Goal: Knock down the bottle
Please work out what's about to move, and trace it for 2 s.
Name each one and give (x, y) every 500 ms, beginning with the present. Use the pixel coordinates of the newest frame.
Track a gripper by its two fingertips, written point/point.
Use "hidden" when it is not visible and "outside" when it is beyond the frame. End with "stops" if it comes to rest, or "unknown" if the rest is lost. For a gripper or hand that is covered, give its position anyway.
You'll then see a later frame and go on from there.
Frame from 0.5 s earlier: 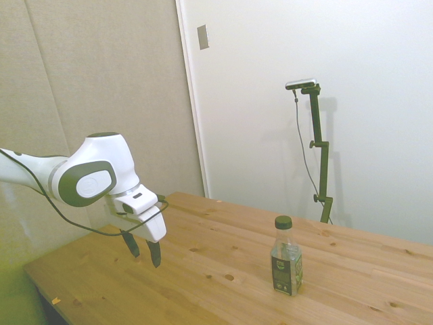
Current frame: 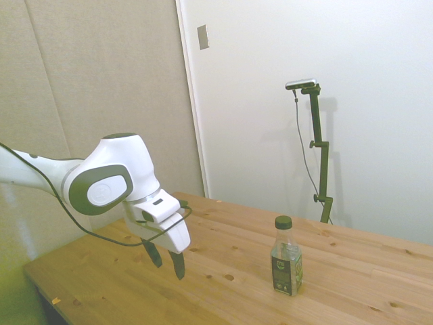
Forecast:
gripper: (180, 275)/(160, 264) (230, 280)/(208, 270) (270, 263)/(257, 258) (280, 238)/(280, 238) (294, 225)/(294, 225)

